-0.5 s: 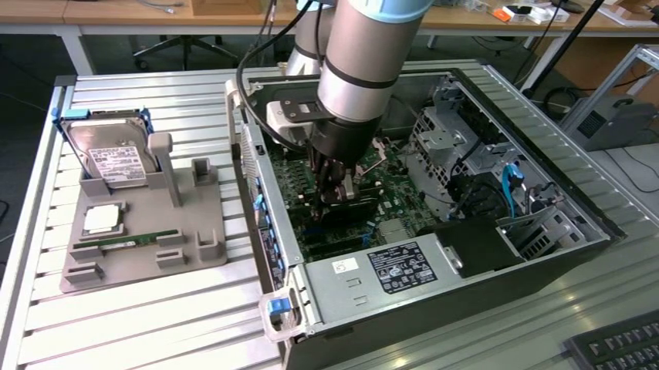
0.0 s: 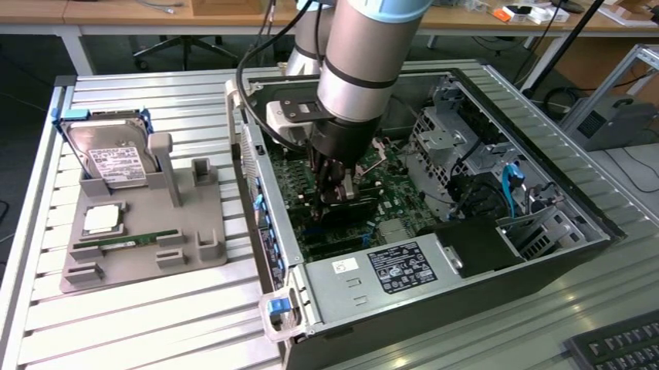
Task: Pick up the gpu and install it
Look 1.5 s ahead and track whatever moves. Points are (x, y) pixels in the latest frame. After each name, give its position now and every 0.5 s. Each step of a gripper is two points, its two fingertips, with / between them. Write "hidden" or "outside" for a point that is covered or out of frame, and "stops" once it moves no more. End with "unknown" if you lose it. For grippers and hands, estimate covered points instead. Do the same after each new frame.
gripper: (318, 205)/(318, 206) (319, 199)/(319, 199) (325, 195)/(325, 195) (336, 193)/(337, 194)

